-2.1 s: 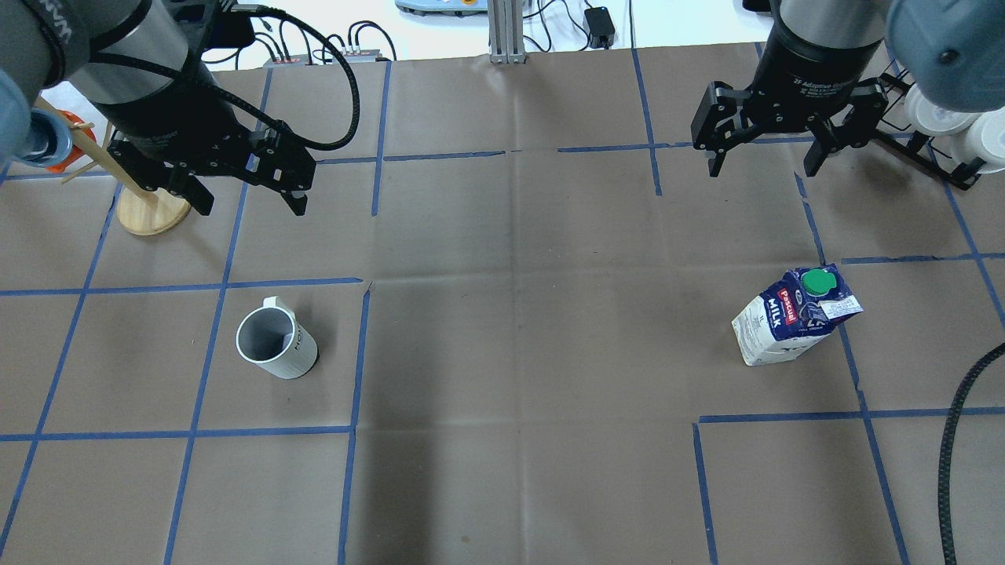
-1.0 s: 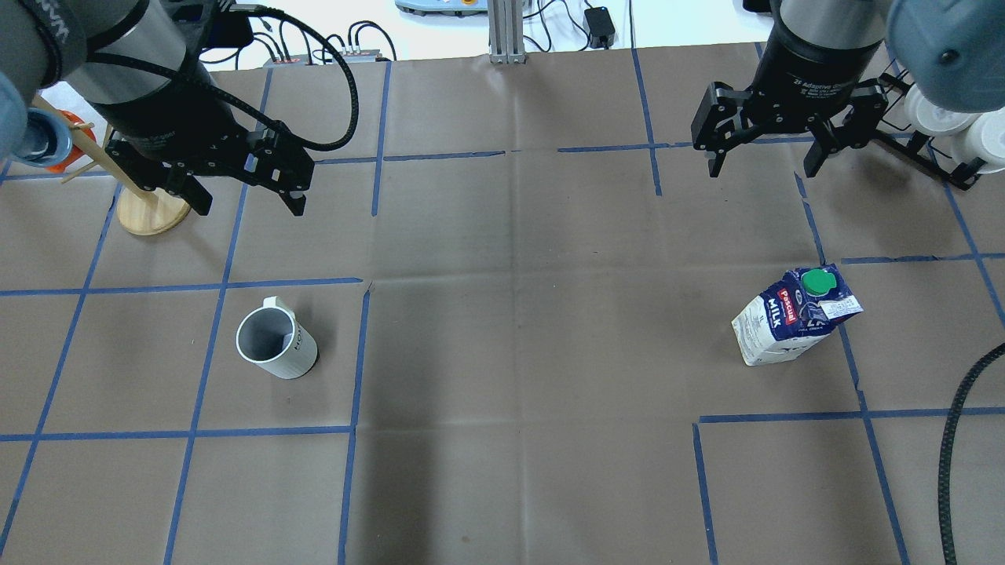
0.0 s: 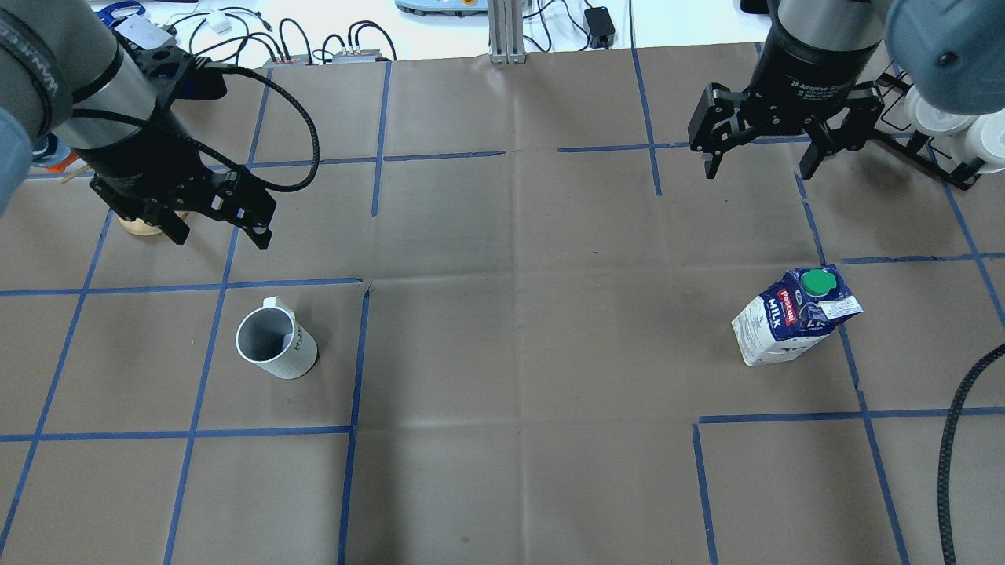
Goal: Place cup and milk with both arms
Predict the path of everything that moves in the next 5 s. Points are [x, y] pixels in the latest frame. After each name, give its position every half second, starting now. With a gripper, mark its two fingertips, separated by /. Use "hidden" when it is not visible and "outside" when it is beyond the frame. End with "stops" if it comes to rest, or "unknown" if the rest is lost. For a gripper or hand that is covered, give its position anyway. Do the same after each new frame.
white mug: [276, 341] [276, 341] [276, 341] [276, 341] [276, 341] [274, 336] [320, 287] [381, 224] [435, 178] [468, 173] [490, 171]
robot's left gripper: [190, 237]/[266, 240] [195, 286]/[261, 287] [191, 324]/[252, 322] [200, 333]/[259, 330] [212, 336]/[264, 333] [236, 337]/[250, 336] [240, 289]/[243, 288] [318, 212]/[320, 212] [413, 169]/[416, 169] [457, 160]/[460, 160] [462, 167]/[464, 166]

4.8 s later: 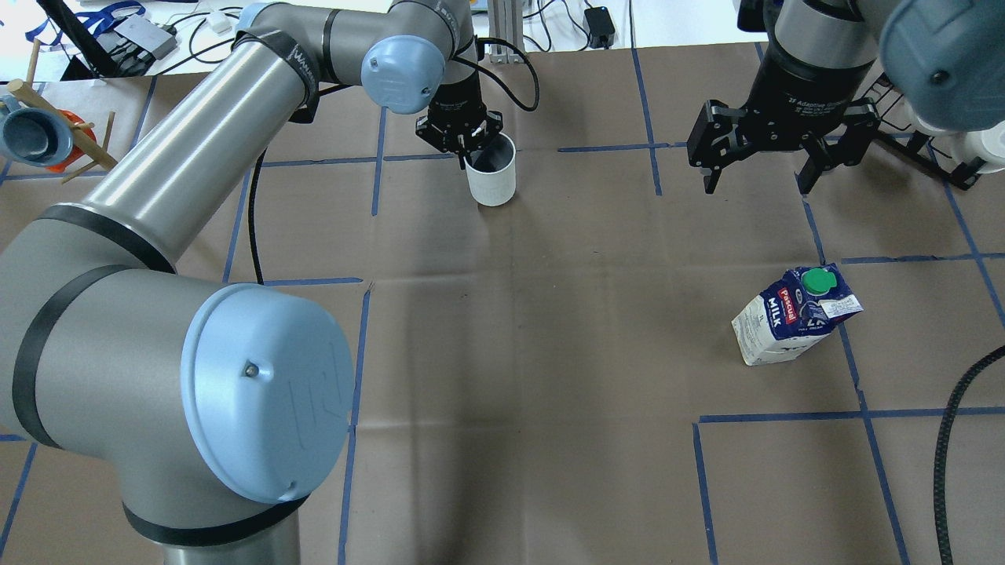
blue and white milk carton: [793, 317] [793, 317] [793, 317] [793, 317] [793, 317] [793, 317] [793, 317] [793, 317] [791, 316] [790, 304] [808, 256]
robot's left gripper: [462, 163]/[465, 163] [462, 172]/[464, 172] [452, 172]/[473, 170] [406, 145]/[466, 142] [308, 122]/[392, 119] [268, 213]/[356, 207] [256, 233]/[343, 223] stops
robot's right gripper: [712, 186]/[798, 187] [712, 188]/[798, 188] [712, 188]/[799, 187] [742, 188]/[828, 182] [821, 223]/[907, 212] [810, 239]/[889, 225] [775, 276]/[843, 262] [769, 300]/[834, 287] [773, 301]/[831, 290] [797, 286]/[823, 282] [824, 229]/[853, 227]

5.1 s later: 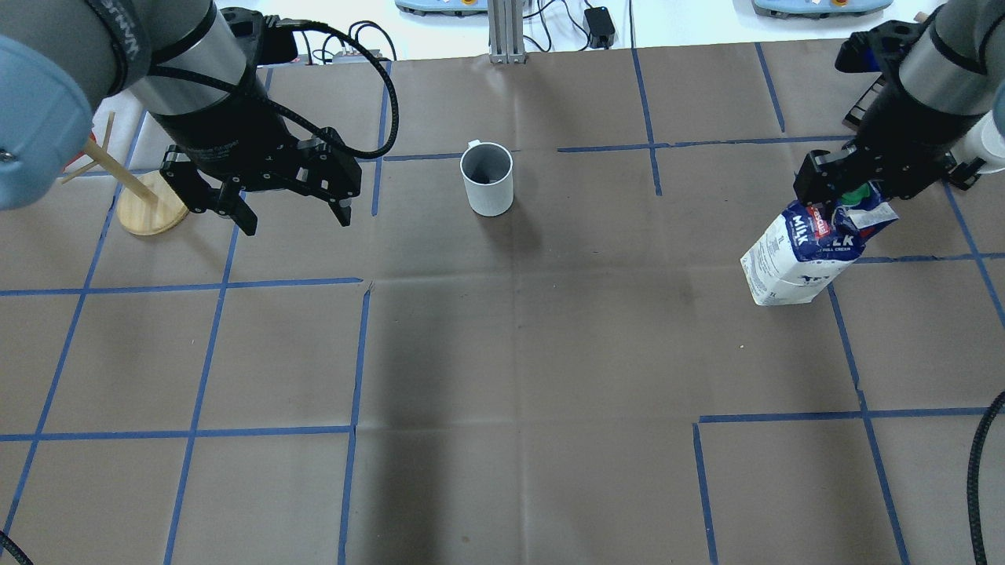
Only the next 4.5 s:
blue and white milk carton: [812, 246] [720, 183] [674, 164] [569, 151] [545, 159] stops
robot's left gripper: [258, 228]/[343, 219] [258, 229]/[343, 219] [257, 228]/[343, 219] [256, 229]/[342, 220] [254, 235]/[340, 226] [250, 252]/[336, 242] [246, 254]/[332, 243] [245, 254]/[331, 244] [243, 256]/[329, 249] [244, 268]/[329, 261]
robot's right gripper: [818, 216]/[847, 215] [710, 146]/[739, 145] [598, 115]/[624, 114] [558, 120]/[583, 119] [537, 131]/[561, 131] [524, 126]/[566, 126] [529, 93]/[594, 92] [631, 85]/[706, 79] [712, 177]/[797, 175] [707, 213]/[793, 215]

